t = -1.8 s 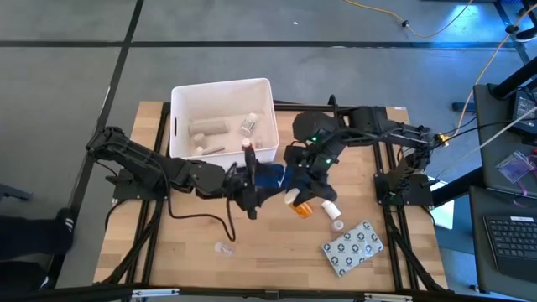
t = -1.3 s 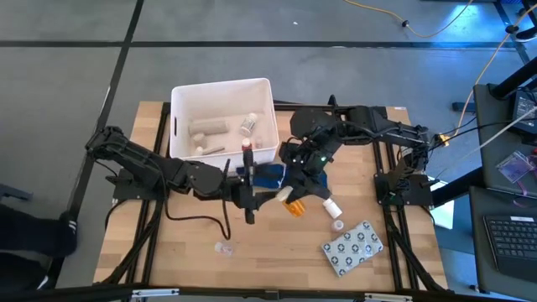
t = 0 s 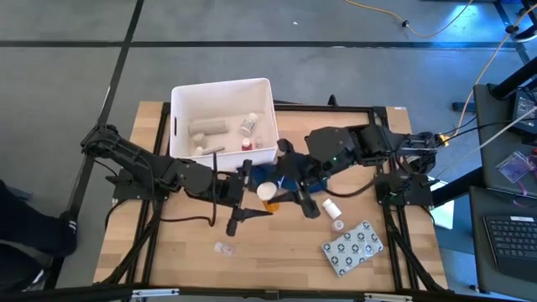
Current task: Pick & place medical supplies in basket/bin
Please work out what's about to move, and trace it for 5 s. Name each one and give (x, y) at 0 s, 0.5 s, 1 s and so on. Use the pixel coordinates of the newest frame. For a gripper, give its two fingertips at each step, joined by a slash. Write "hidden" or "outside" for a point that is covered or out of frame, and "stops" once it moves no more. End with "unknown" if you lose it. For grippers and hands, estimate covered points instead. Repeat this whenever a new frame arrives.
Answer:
orange pill bottle with white cap: (268, 196) (268, 195) (267, 197) (261, 191) (257, 186) (255, 180) (253, 175) (251, 175) (250, 176) stops
robot's left gripper: (275, 199)/(272, 215) (276, 196)/(273, 211) (275, 197)/(273, 211) (274, 194)/(271, 208) (264, 177)/(262, 192) (264, 171)/(263, 187) stops
robot's right gripper: (266, 198)/(262, 182) (266, 198)/(261, 181) (266, 202)/(261, 185) (267, 206)/(261, 178) (256, 188)/(256, 159) (257, 189)/(256, 164) (257, 184)/(256, 169) (256, 184)/(255, 170) (256, 185)/(255, 171) (253, 188)/(252, 172) (251, 192)/(249, 175)

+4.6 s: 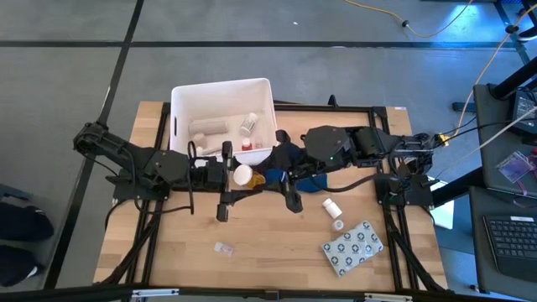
robot's left gripper: (264, 172)/(263, 187) (263, 172)/(263, 187) (263, 171)/(263, 187) (264, 172)/(263, 189) (261, 173)/(261, 190) (246, 173)/(244, 190) (245, 175)/(243, 194) (247, 169)/(245, 188) (248, 175)/(244, 193) stops

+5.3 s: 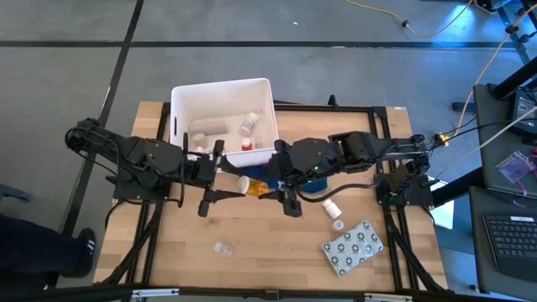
orange pill bottle with white cap: (253, 187) (250, 159) (241, 127) (235, 127) (235, 138) (238, 144) stops
robot's left gripper: (249, 177)/(246, 194) (250, 150)/(251, 165) (235, 114)/(241, 124) (231, 121)/(238, 128) (230, 133)/(237, 139) (234, 136)/(241, 142) (236, 133)/(244, 140) (242, 115)/(248, 122) (247, 109)/(251, 119) (257, 121)/(260, 132) (257, 121)/(260, 132)
robot's right gripper: (259, 197)/(258, 178) (282, 184)/(283, 160) (290, 185)/(292, 162) (298, 186)/(299, 162) (297, 179)/(299, 155) (297, 179)/(300, 155) (300, 179)/(302, 155) (304, 184)/(310, 163) (332, 197)/(343, 182) (332, 216)/(343, 203) (331, 218)/(340, 207)

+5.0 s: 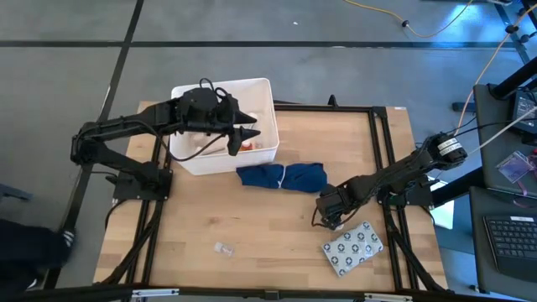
white plastic pill bottle: hidden hidden (303, 188) (298, 177) (294, 171) (292, 174) (290, 177) (290, 174) (279, 153) (251, 115) (233, 106)
robot's left gripper: (257, 121)/(260, 132) (257, 122)/(260, 133) (274, 149)/(273, 164) (282, 170)/(280, 184) (289, 168)/(287, 181) (289, 170)/(286, 181) (286, 170)/(285, 180) (286, 170)/(285, 179) (281, 147)/(281, 155) (243, 109)/(248, 114) (228, 101)/(234, 106)
robot's right gripper: (331, 218)/(340, 207) (333, 215)/(339, 208) (316, 210)/(320, 202) (300, 183)/(303, 173) (295, 181)/(298, 171) (292, 187)/(294, 176) (292, 186)/(295, 176) (292, 188)/(295, 178) (318, 180)/(323, 162) (324, 136)/(336, 118) (297, 122)/(306, 107)

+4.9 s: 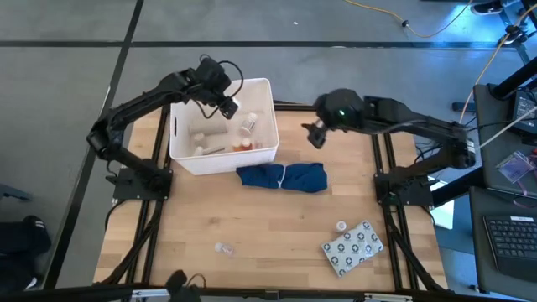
white plastic pill bottle: (232, 103) (237, 119) hidden hidden (236, 124) hidden (236, 124) stops
small translucent bottle with white cap: (340, 226) (340, 226) (340, 226) (340, 226) (340, 226) (340, 226) hidden hidden hidden (323, 205) (305, 189)
robot's left gripper: (228, 100)/(234, 105) (234, 113)/(238, 119) (236, 118)/(240, 124) (236, 117)/(242, 124) (238, 93)/(244, 101) (271, 133)/(272, 143) (286, 160)/(288, 169) (287, 165)/(289, 174) (280, 168)/(283, 177) (289, 179)/(289, 192) (294, 186)/(293, 199)
robot's right gripper: (303, 125)/(314, 109) (289, 116)/(299, 104) (289, 118)/(299, 106) (296, 128)/(305, 117) (319, 158)/(329, 146) (336, 201)/(346, 187) (339, 222)/(350, 209) (337, 231)/(346, 219) (340, 230)/(344, 224) (323, 209)/(326, 203) (307, 191)/(308, 183)

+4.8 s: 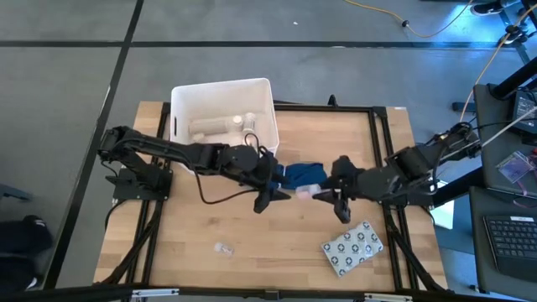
small translucent bottle with white cap: (309, 191) (299, 186) (299, 186) (297, 190) (290, 174) (290, 168) (289, 166) (289, 164) (289, 162) (290, 168) (293, 179)
robot's left gripper: (290, 184)/(290, 197) (297, 184)/(295, 198) (297, 183)/(296, 194) (296, 187)/(294, 198) (291, 170)/(288, 182) (291, 164)/(288, 176) (290, 161)/(287, 174) (290, 157)/(288, 171) (290, 157)/(288, 171) (291, 161)/(289, 176) (278, 170)/(277, 183)
robot's right gripper: (314, 197)/(315, 189) (304, 191)/(305, 182) (304, 192)/(305, 183) (310, 209)/(309, 196) (310, 183)/(312, 164) (298, 175)/(302, 152) (294, 176)/(294, 152) (288, 175)/(288, 151) (285, 173)/(284, 154) (284, 171)/(283, 158) (285, 185)/(284, 175)

